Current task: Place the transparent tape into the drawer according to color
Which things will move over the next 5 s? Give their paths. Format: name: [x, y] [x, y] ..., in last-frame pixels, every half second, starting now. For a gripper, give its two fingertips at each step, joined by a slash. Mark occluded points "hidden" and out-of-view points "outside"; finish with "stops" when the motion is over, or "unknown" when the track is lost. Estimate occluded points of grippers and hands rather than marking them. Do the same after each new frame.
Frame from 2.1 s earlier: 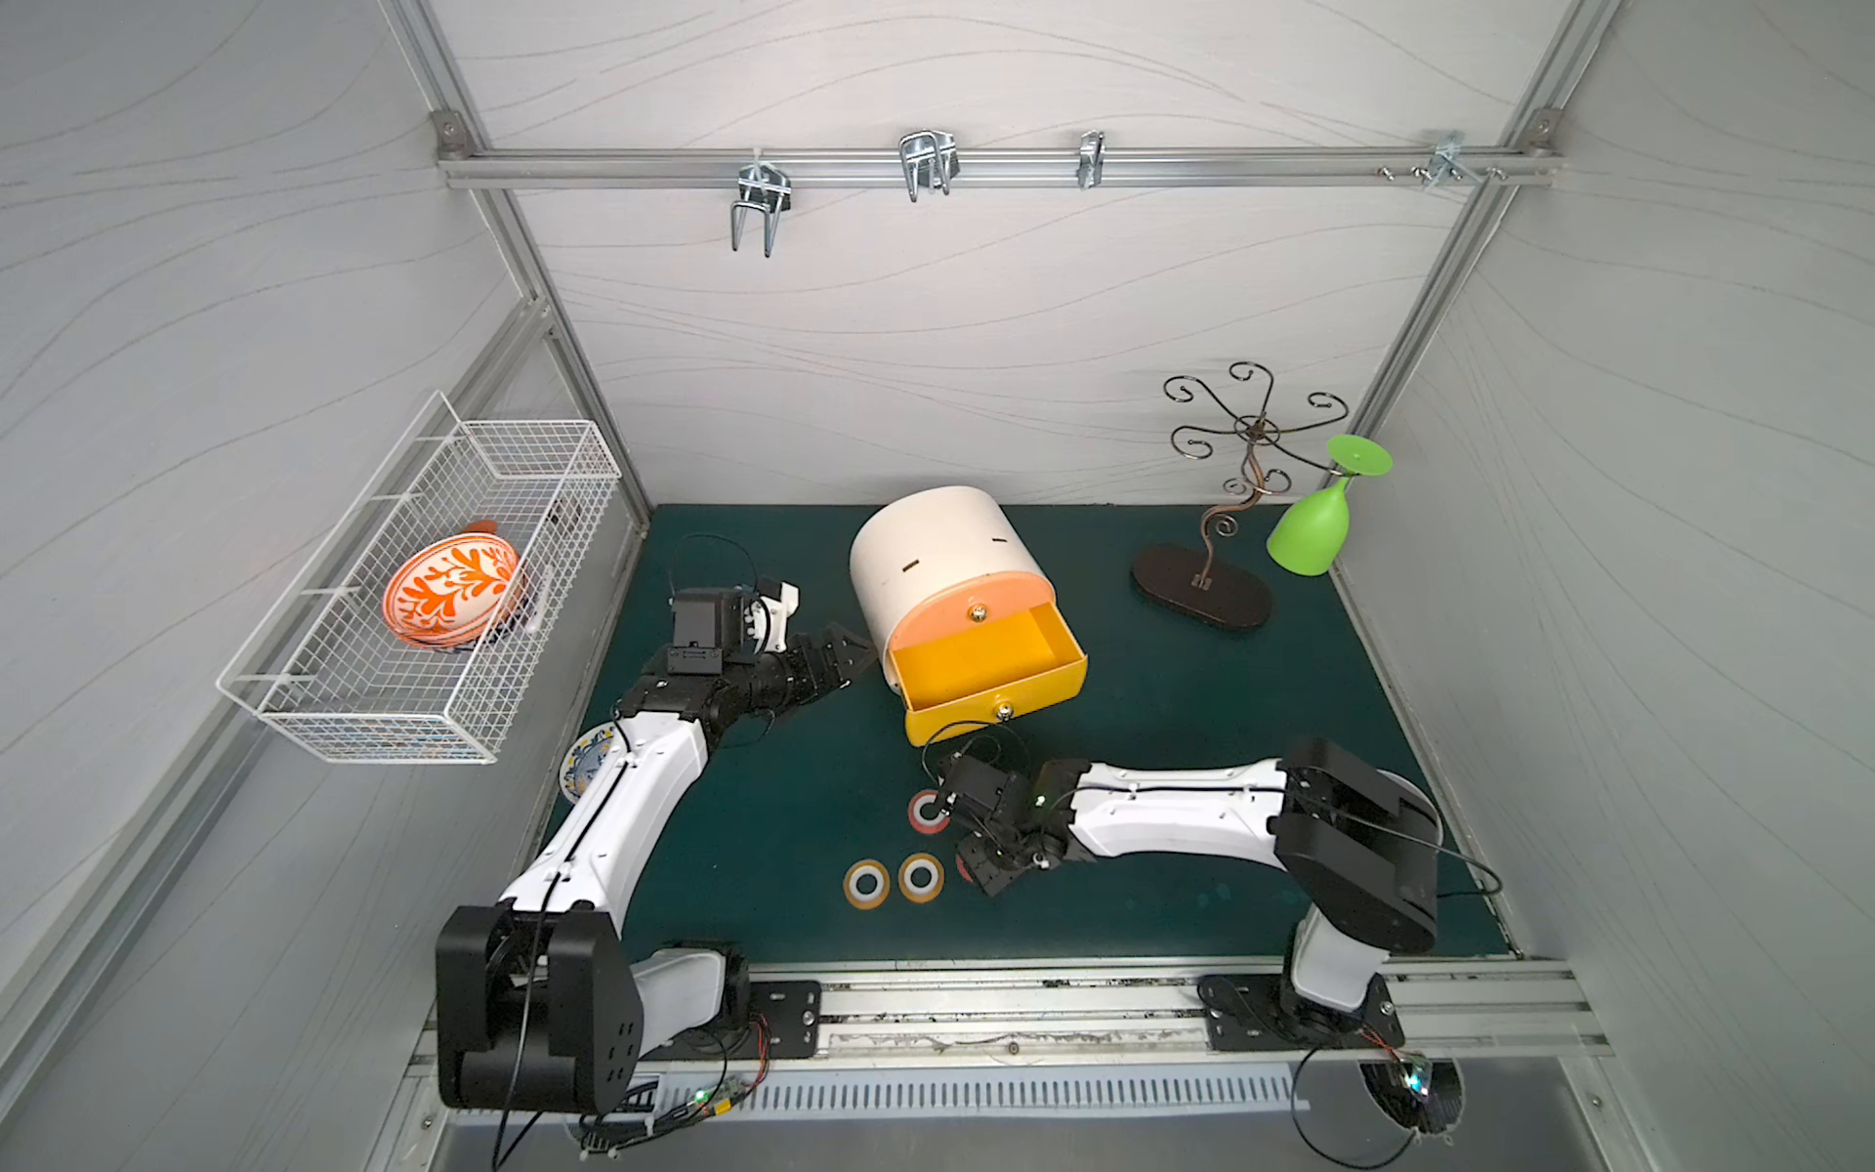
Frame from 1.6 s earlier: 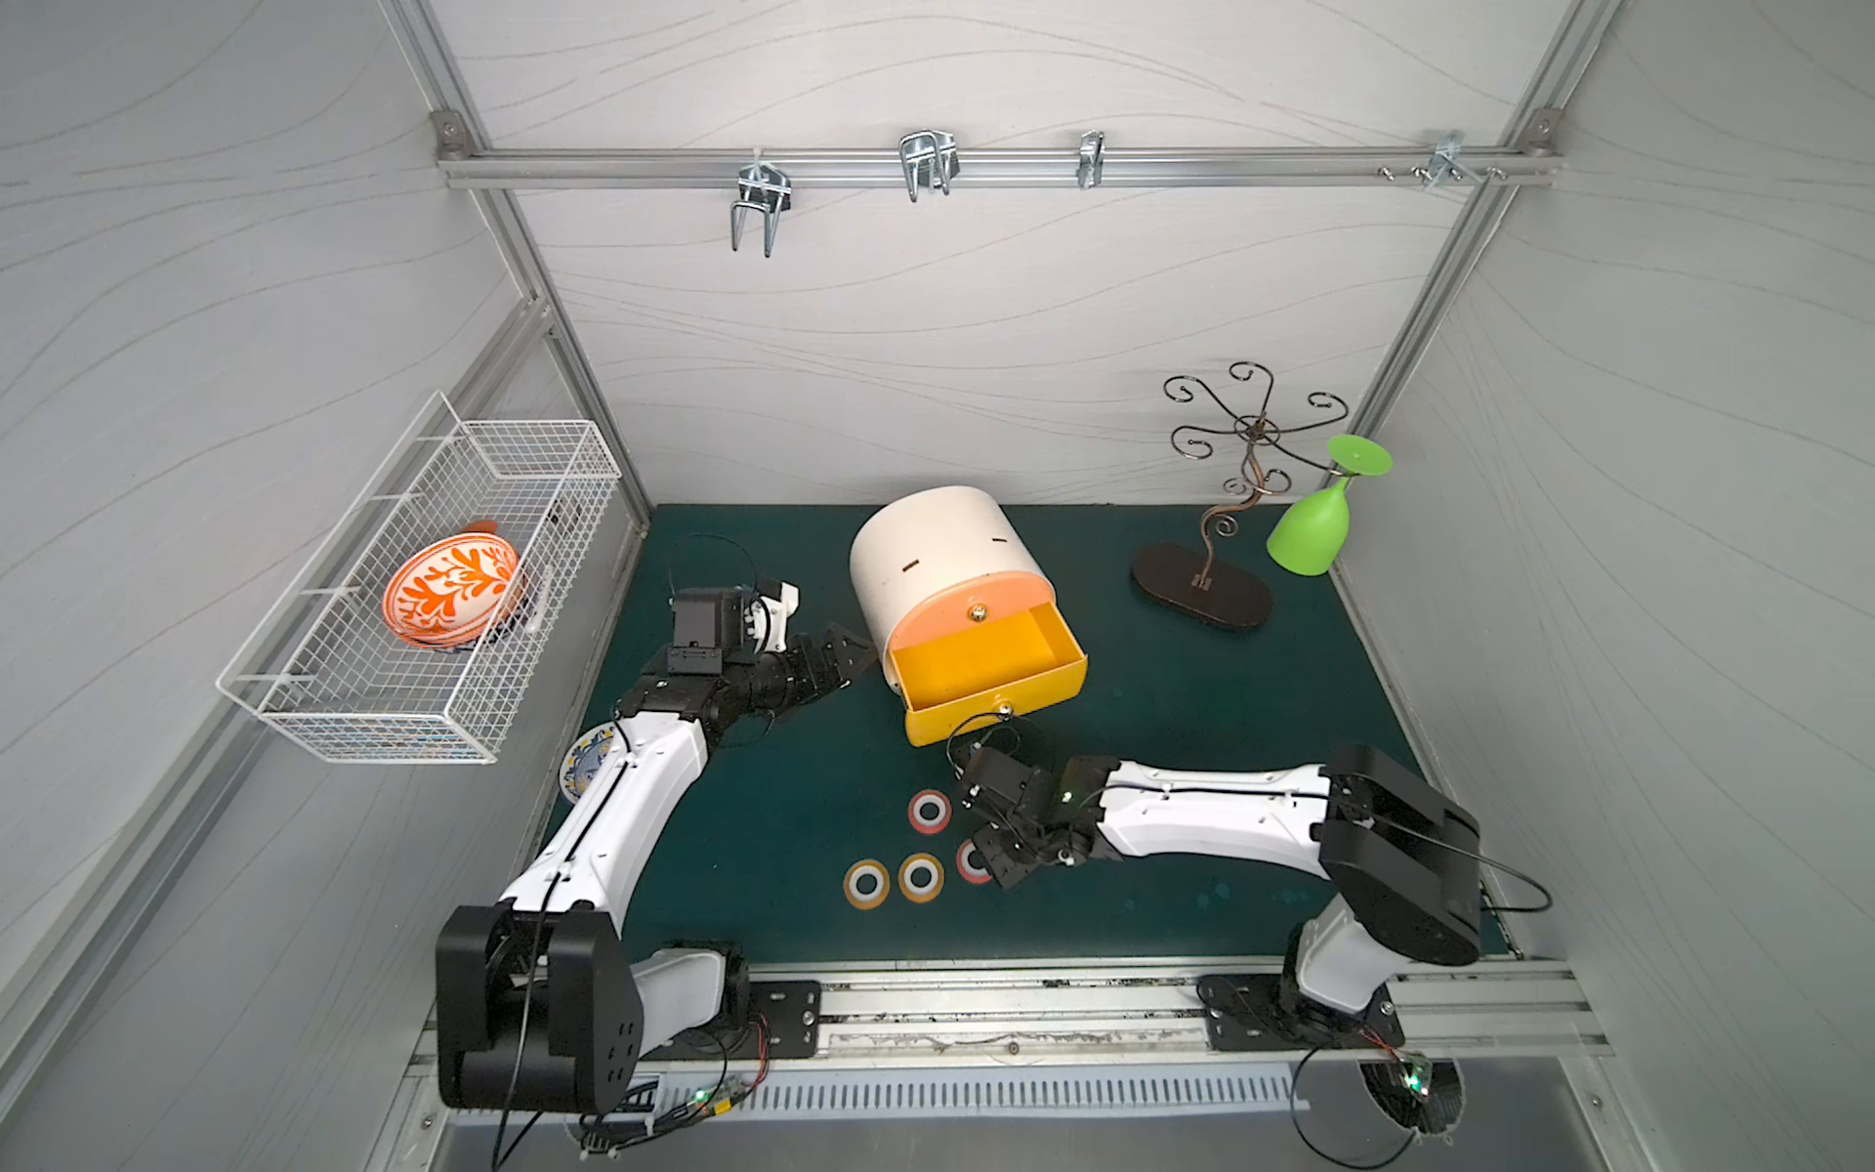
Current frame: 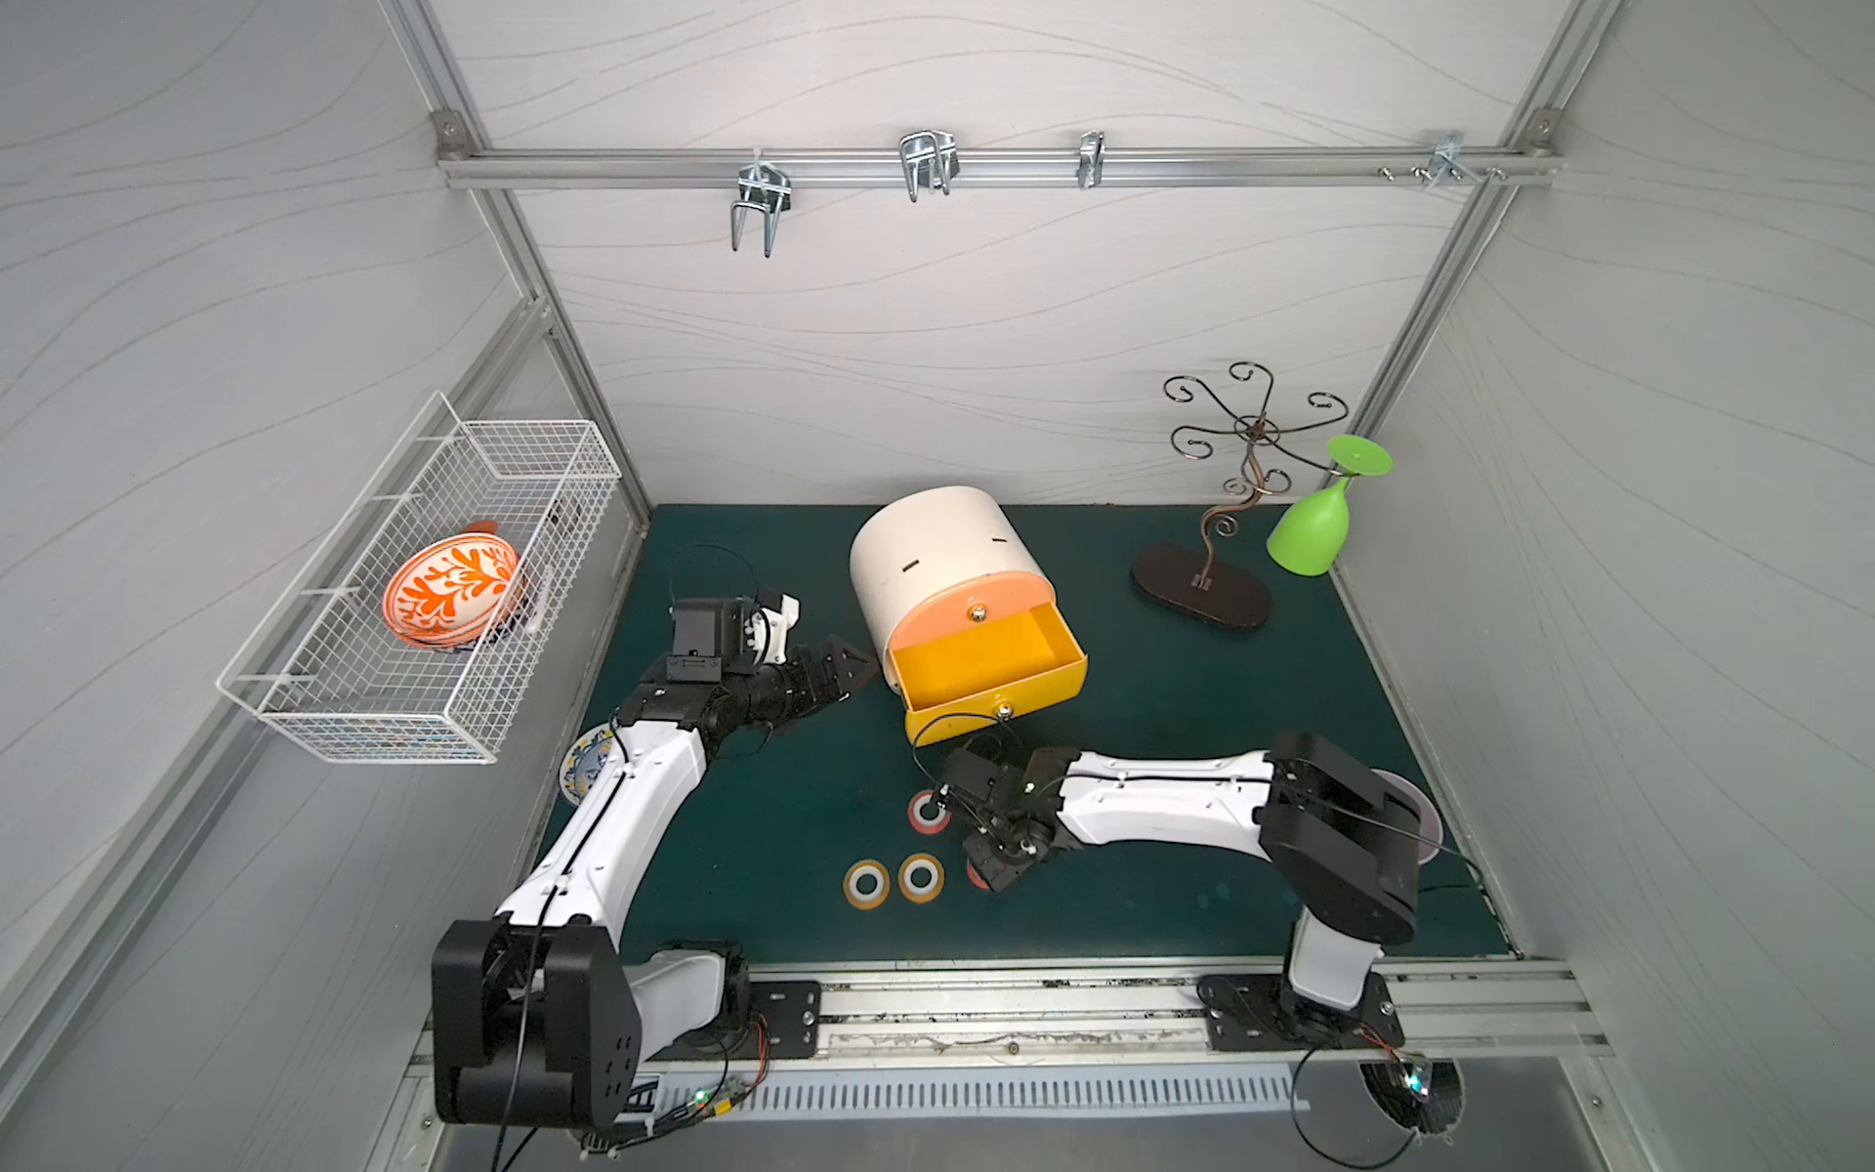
red tape roll: [984, 870] [995, 817] [1011, 716] [1018, 653] [986, 653] stops
left gripper: [870, 674]/[858, 650] [870, 694]/[860, 669] [870, 725]/[865, 693] [883, 751]/[878, 718] [895, 783]/[892, 744] [917, 809]/[917, 771] [927, 827]/[929, 786] [931, 833]/[935, 792] [928, 838]/[937, 797] [922, 838]/[933, 799] [909, 840]/[921, 803]
right gripper: [993, 888]/[970, 853] [1010, 835]/[991, 799] [1027, 738]/[1015, 698] [1037, 675]/[1027, 633] [1035, 683]/[1021, 637] [1043, 691]/[1028, 645] [1052, 689]/[1037, 642] stops

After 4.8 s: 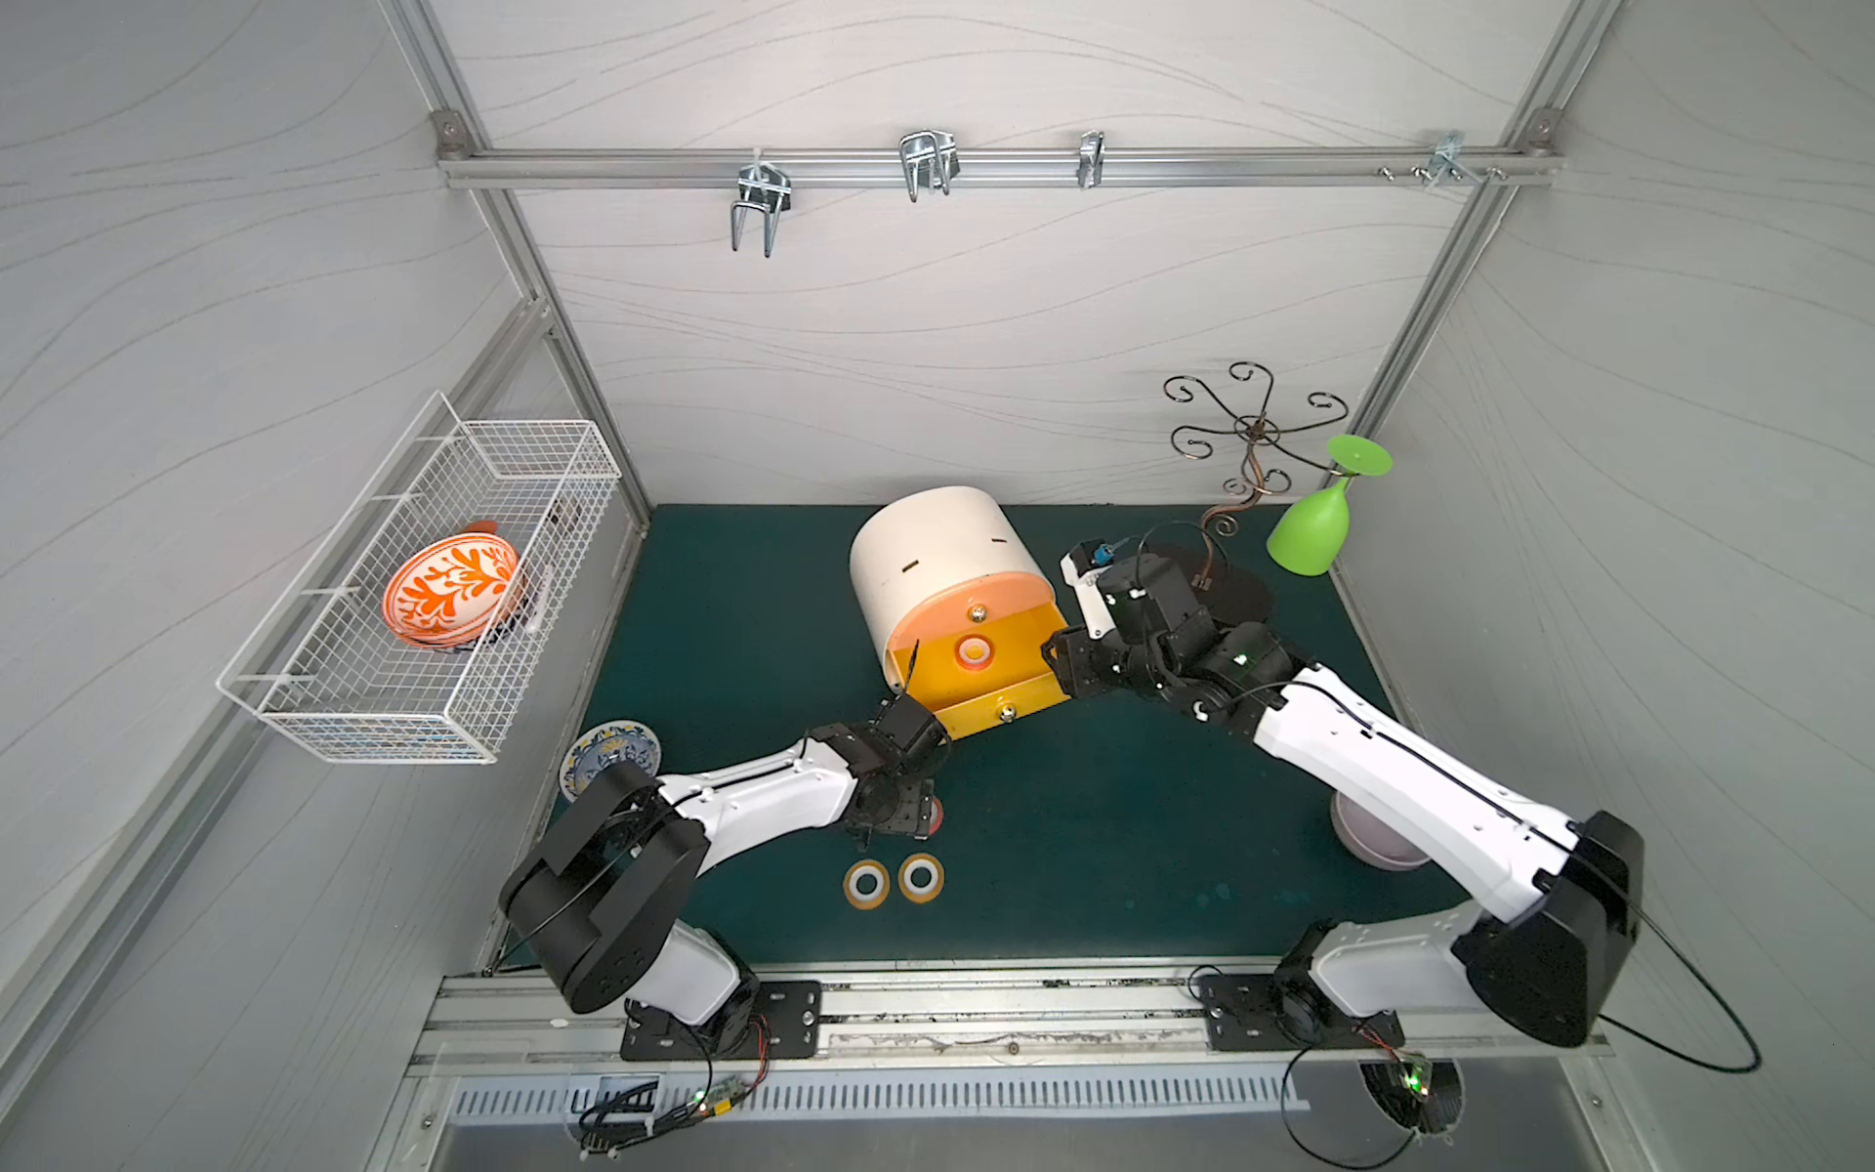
red tape roll: [923, 817] [908, 822] [897, 823] [894, 818] [877, 780] [890, 709] [916, 675] [939, 690] stops
left gripper: [917, 838]/[929, 800] [900, 842]/[912, 806] [888, 842]/[900, 809] [885, 837]/[896, 803] [875, 801]/[884, 763] [890, 731]/[896, 691] [917, 691]/[920, 648] [941, 689]/[946, 643] [920, 662]/[921, 615] [912, 620]/[908, 577] [909, 596]/[903, 555]
right gripper: [1058, 689]/[1043, 642] [1058, 689]/[1043, 642] [1061, 690]/[1047, 645] [1070, 699]/[1056, 656] [1069, 707]/[1059, 666] [1070, 707]/[1061, 665] [1069, 714]/[1058, 670] [1060, 730]/[1047, 686] [1041, 760]/[1023, 718] [1026, 757]/[1008, 720] [1013, 748]/[995, 713]

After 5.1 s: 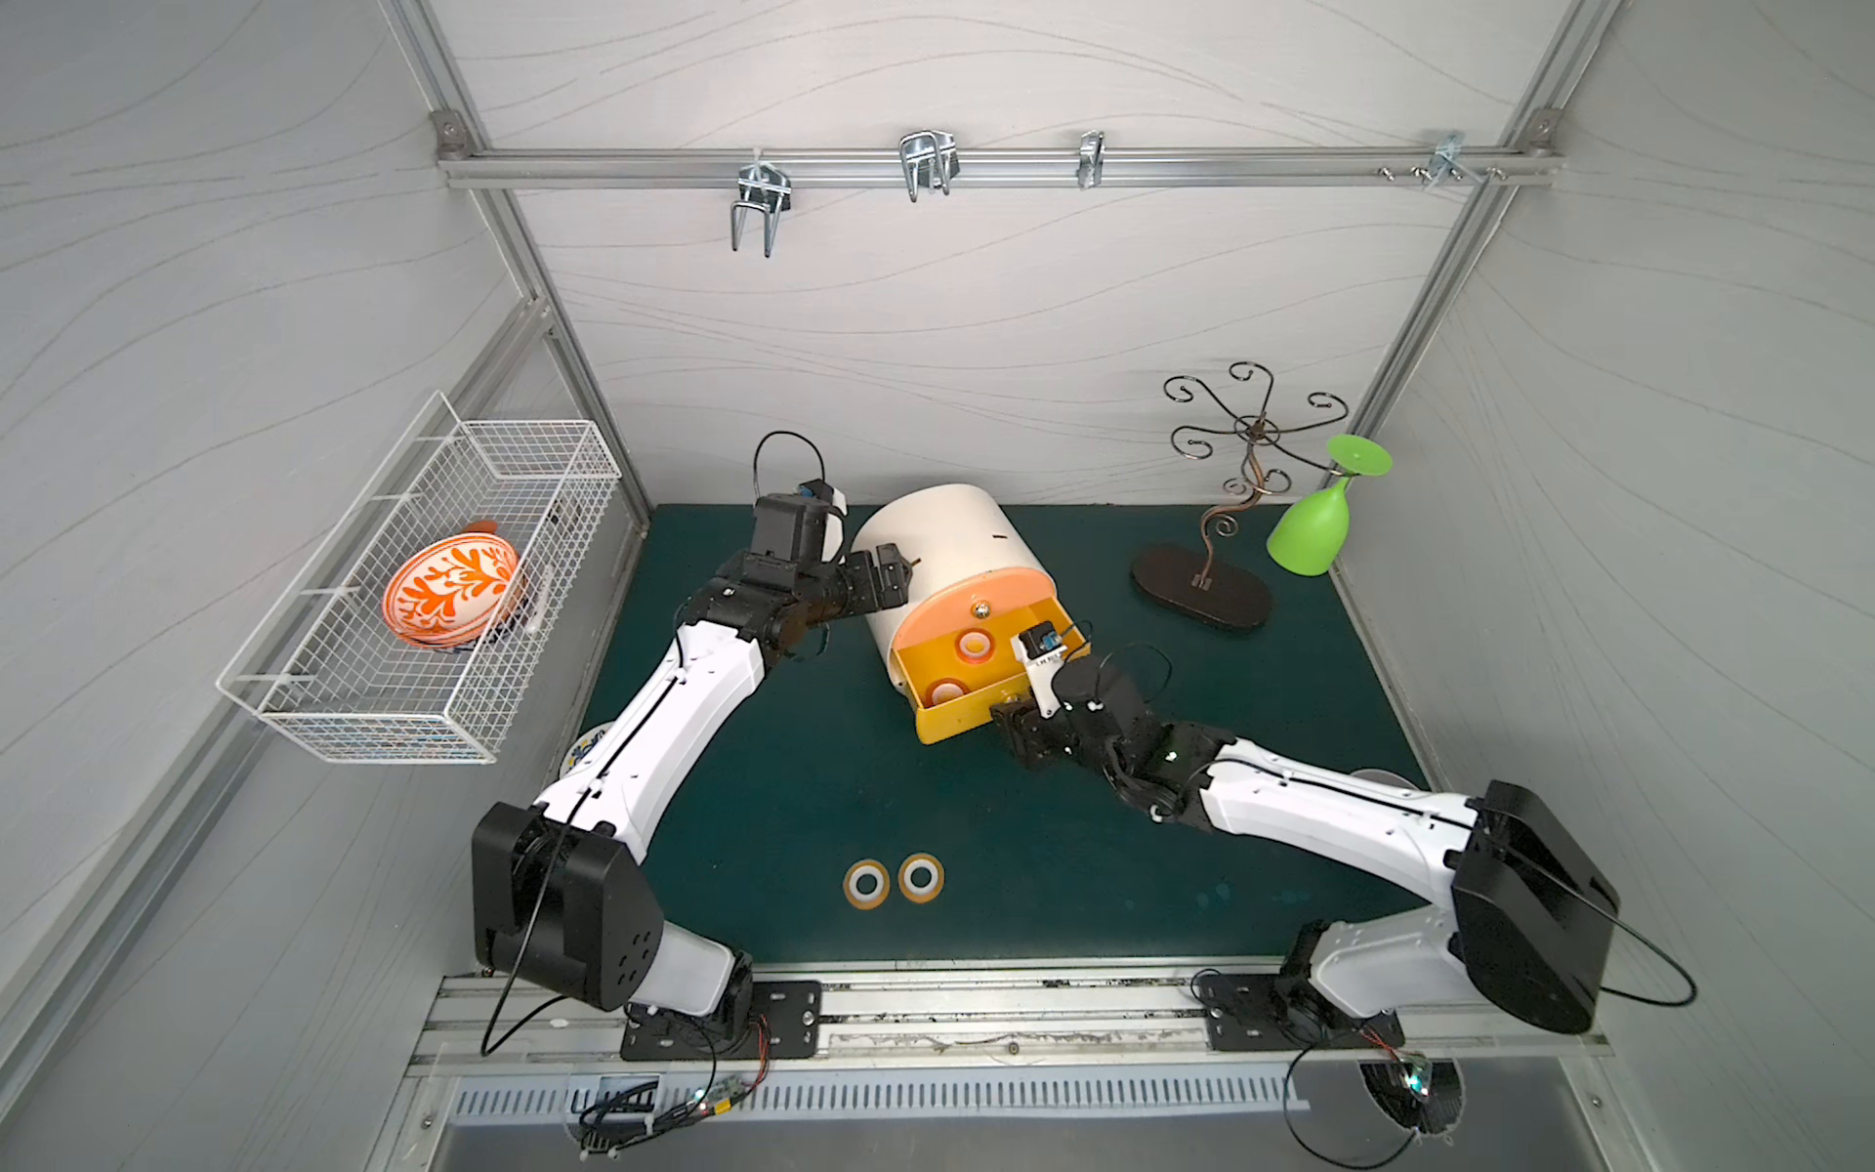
yellow drawer: [990, 668] [979, 659] [968, 650] stops
right gripper: [1011, 747]/[993, 712] [991, 730]/[973, 694] [971, 712]/[953, 677] [962, 705]/[945, 669] [979, 727]/[964, 694] [979, 721]/[964, 689] [975, 716]/[962, 685] [973, 710]/[962, 682] [975, 705]/[965, 681] [976, 711]/[970, 691] [987, 738]/[981, 717]

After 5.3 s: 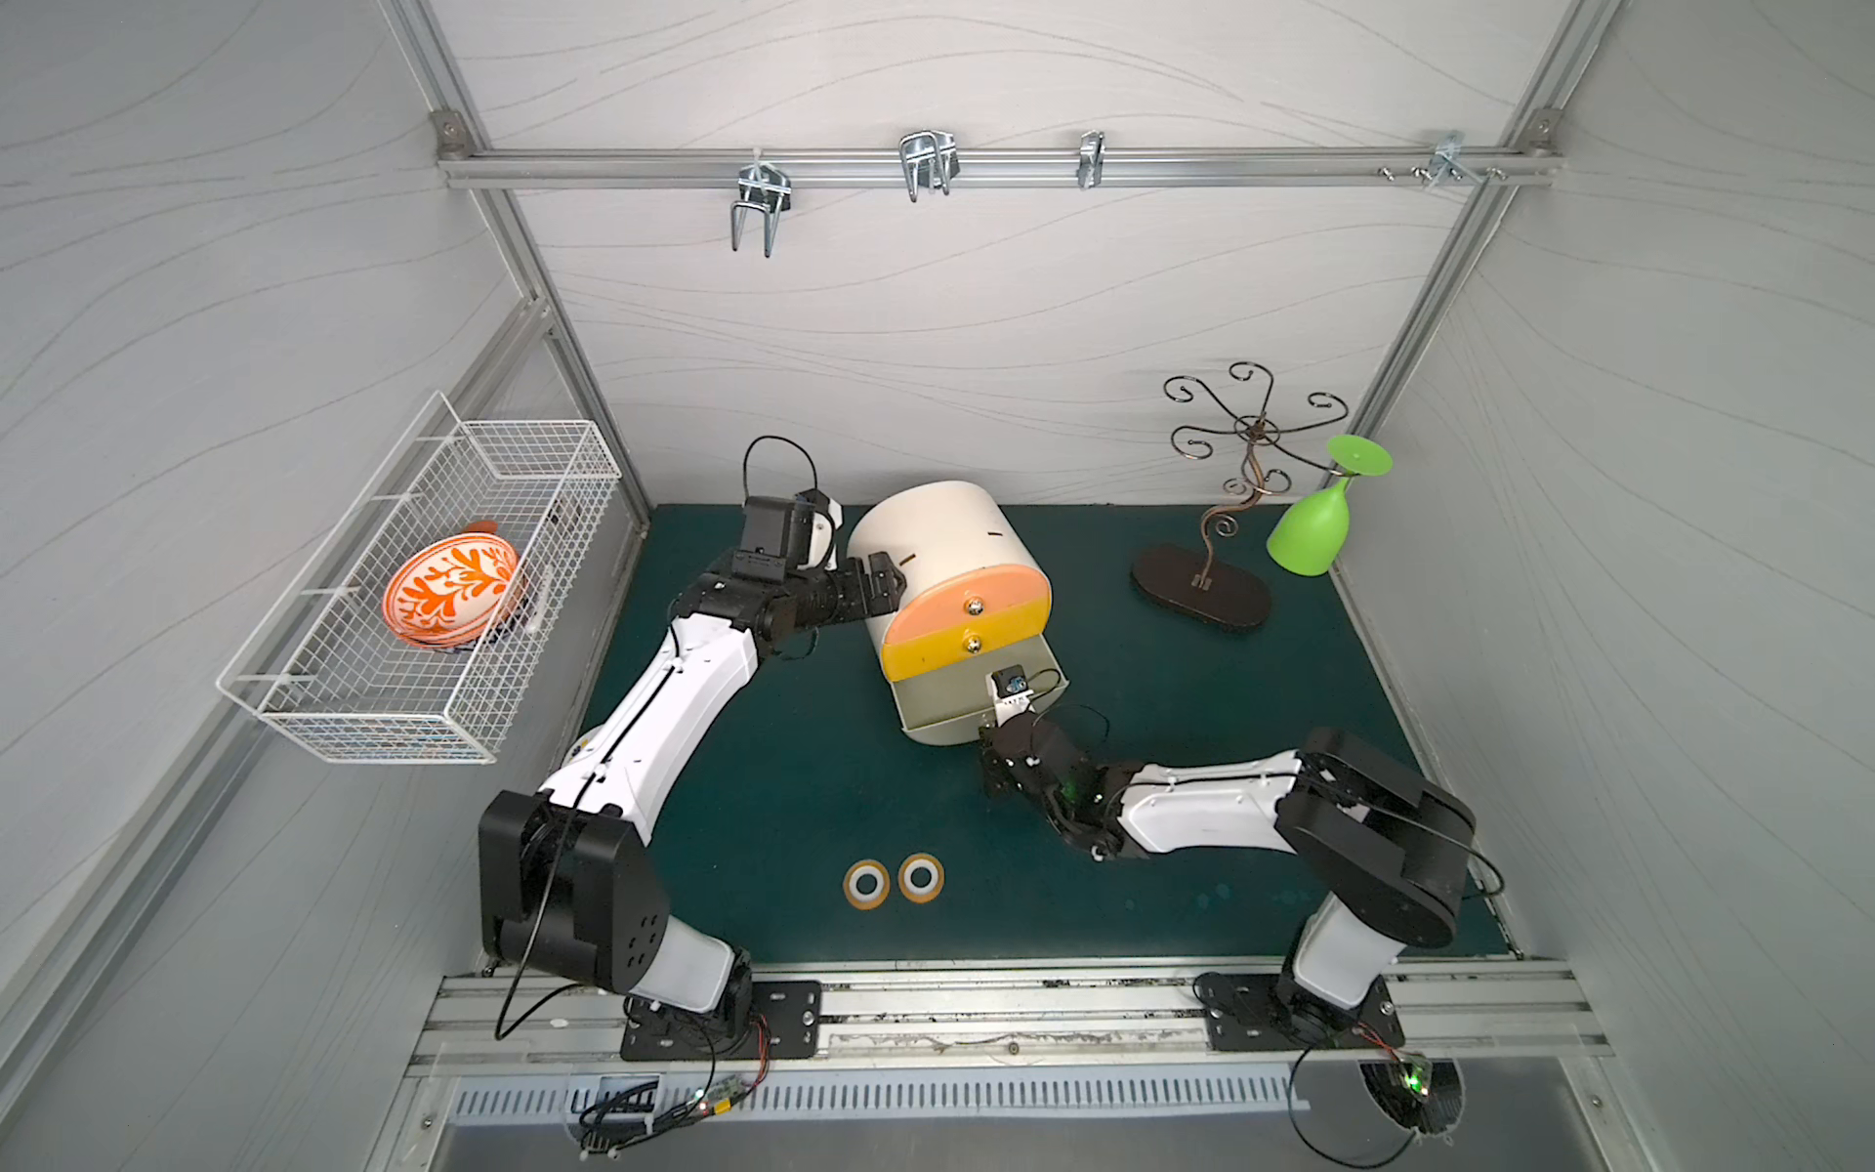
left gripper: [902, 601]/[896, 560] [891, 615]/[885, 574] [875, 724]/[869, 683] [911, 823]/[917, 776] [923, 889]/[945, 853] [923, 896]/[959, 897] [917, 893]/[957, 905] [914, 888]/[949, 900] [911, 882]/[946, 894] [934, 806]/[970, 817] [956, 736]/[996, 747]
right gripper: [990, 750]/[984, 730] [993, 768]/[979, 738] [1009, 770]/[991, 736] [1046, 774]/[1031, 735] [1056, 785]/[1045, 744] [1068, 780]/[1059, 739] [1081, 776]/[1072, 735] stops

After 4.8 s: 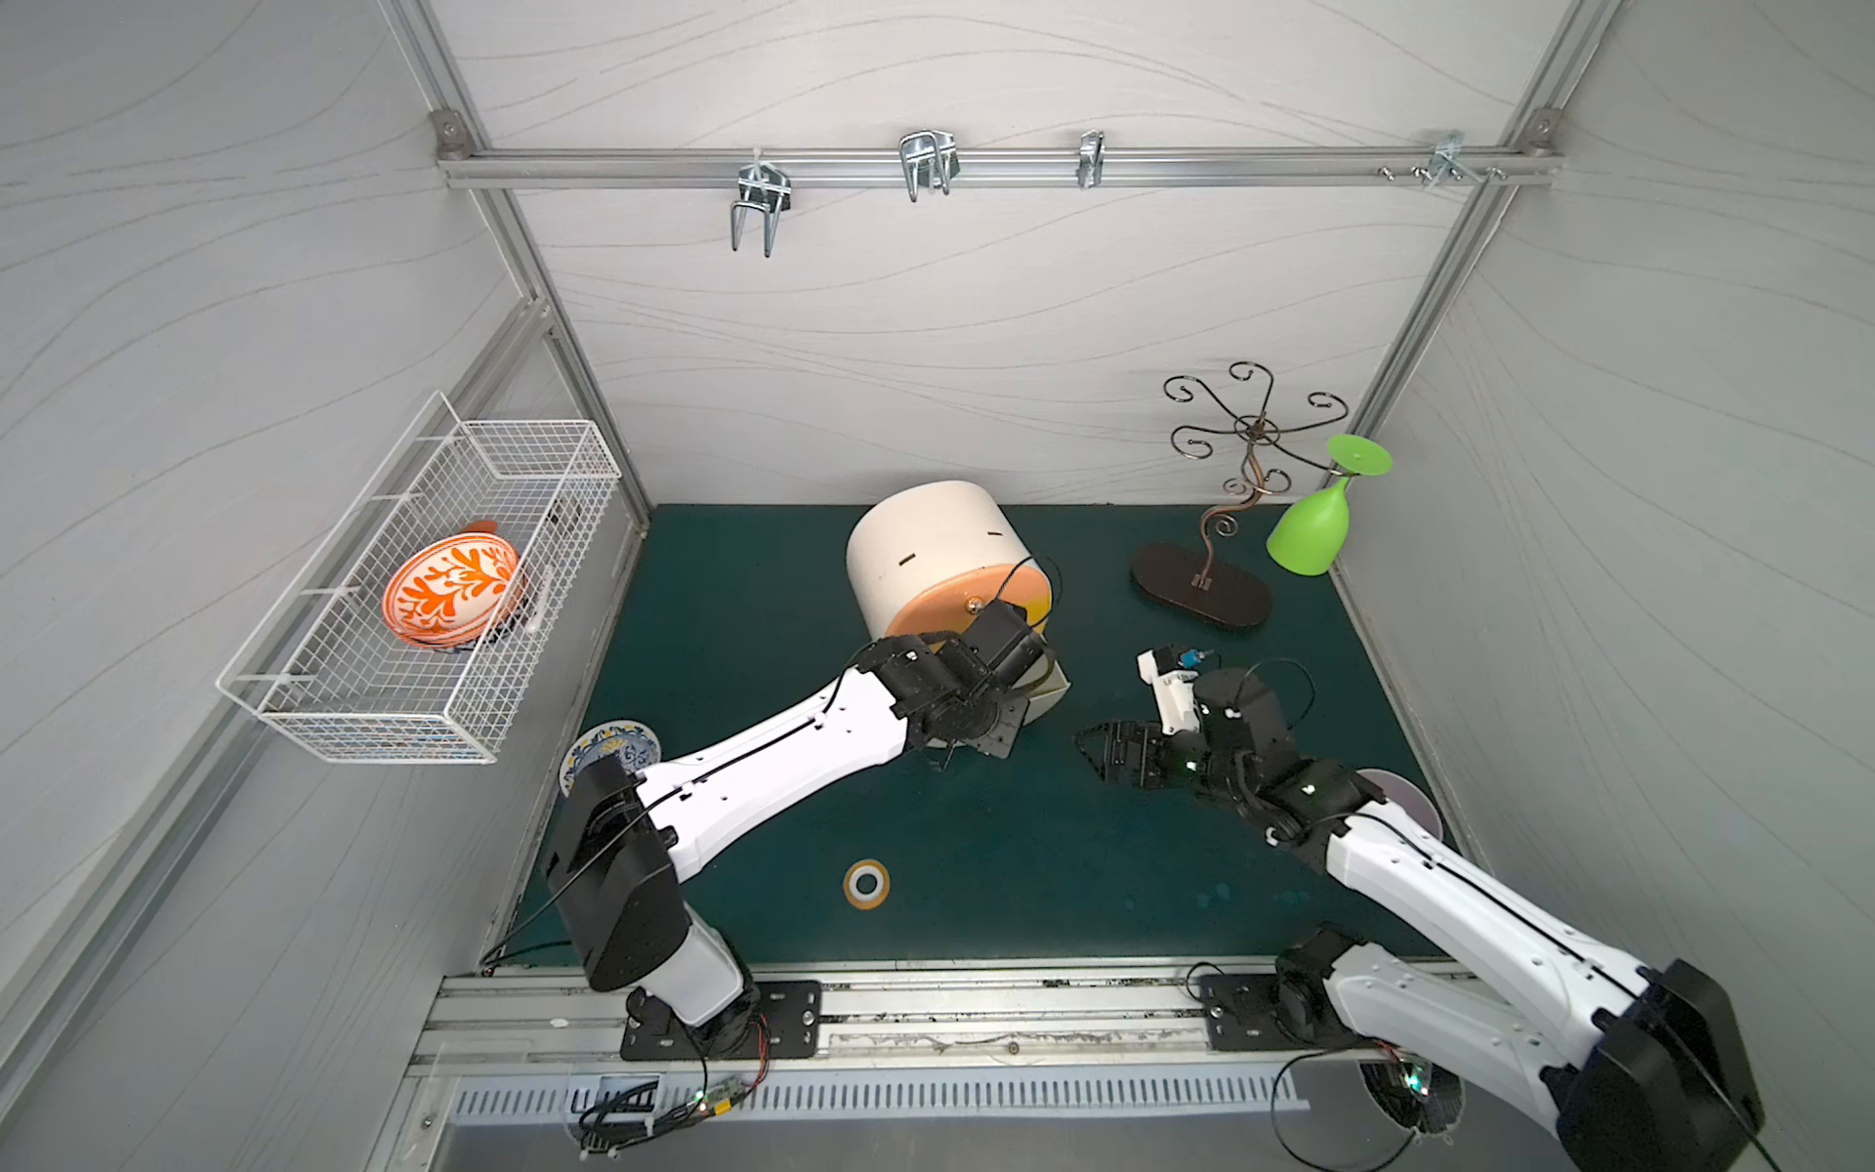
left gripper: [955, 744]/[993, 756] [958, 724]/[999, 732] [934, 762]/[975, 773] [907, 803]/[948, 817] [850, 883]/[894, 889] [852, 895]/[900, 901] [853, 897]/[900, 905] [853, 892]/[890, 901] [862, 870]/[897, 878] [904, 808]/[939, 817] [940, 752]/[975, 761]

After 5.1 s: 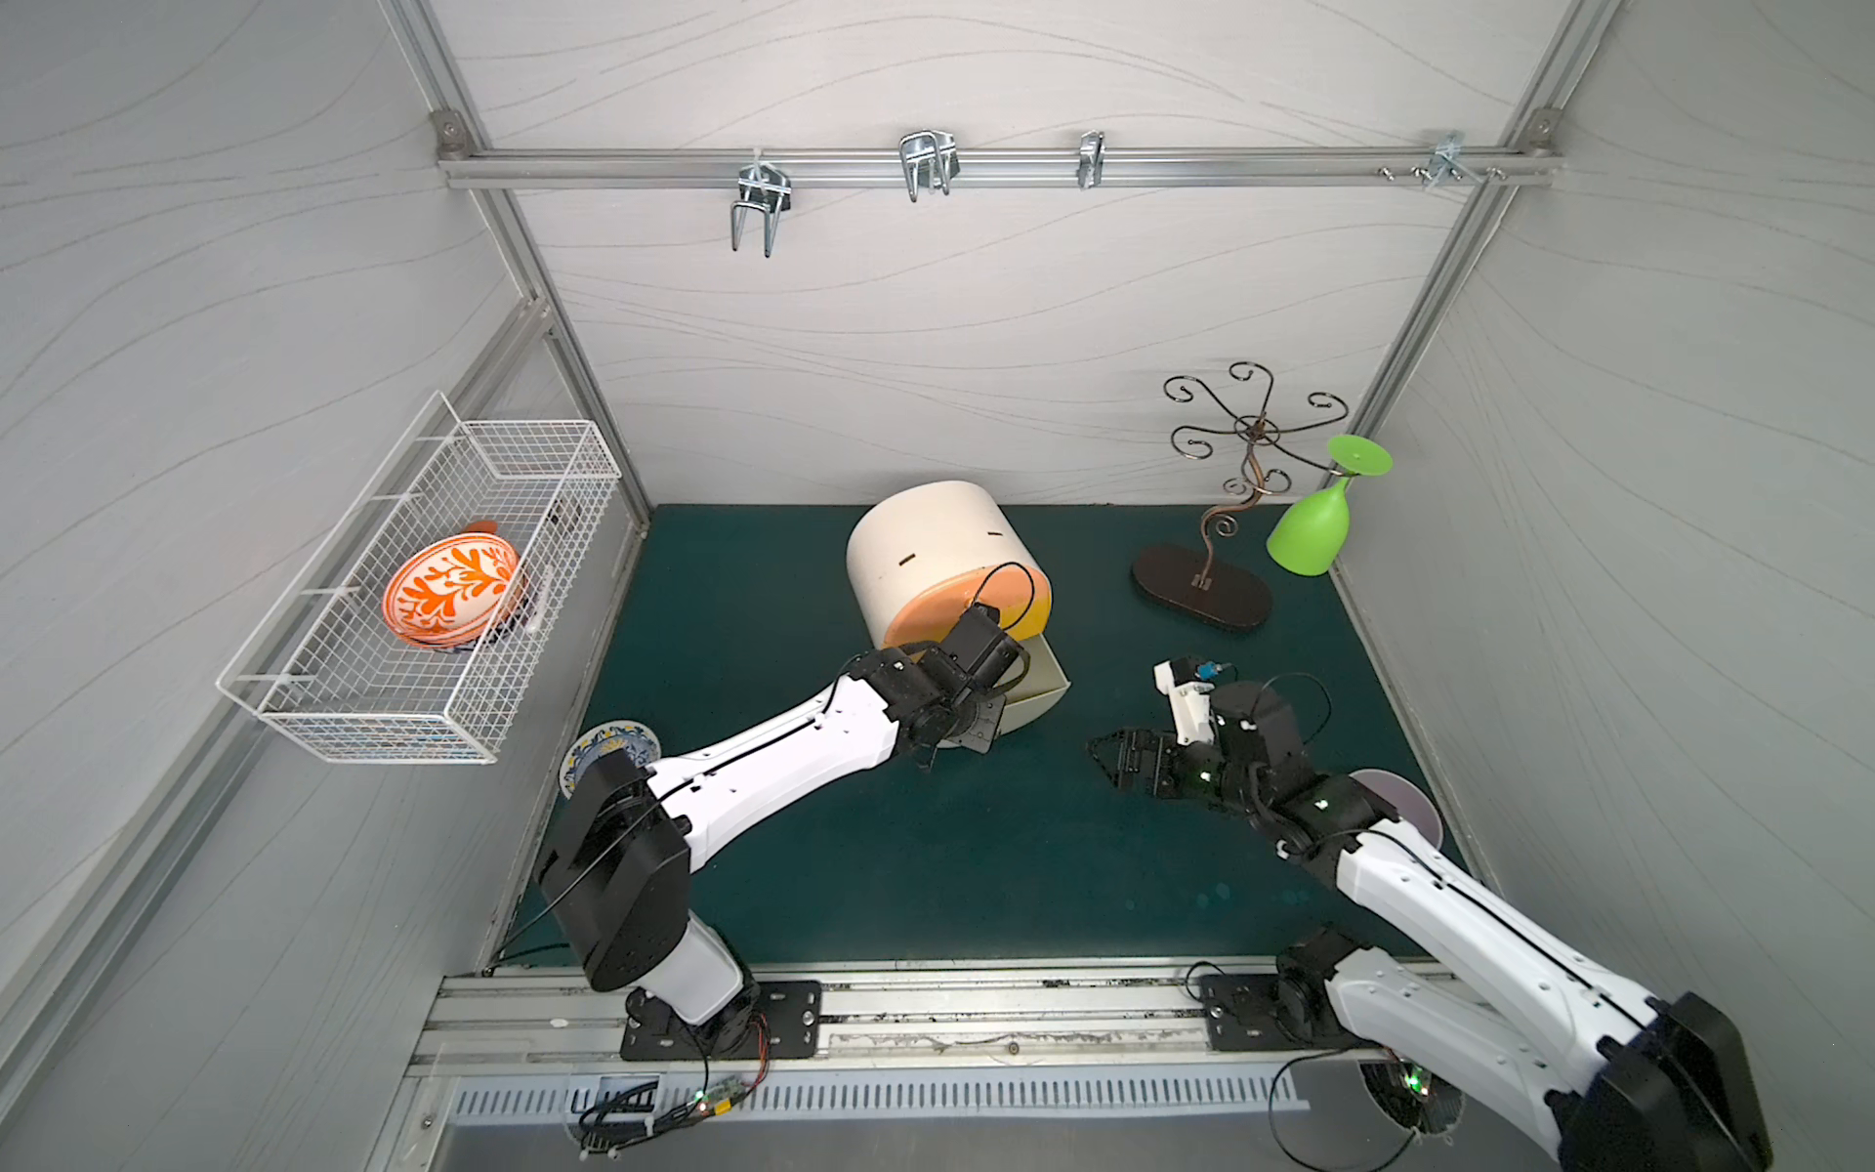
left gripper: [946, 741]/[981, 750] [948, 731]/[990, 728] [977, 728]/[999, 688] [974, 689]/[986, 638] [949, 608]/[950, 557] [934, 589]/[926, 545] stops
right gripper: [1102, 779]/[1093, 738] [1097, 783]/[1088, 743] [1080, 799]/[1069, 760] [1059, 809]/[1046, 771] [1033, 812]/[1018, 774] [1011, 800]/[996, 762] [999, 774]/[984, 738] [990, 765]/[976, 730] [982, 749]/[968, 713] [971, 727]/[957, 691] [967, 718]/[952, 683]

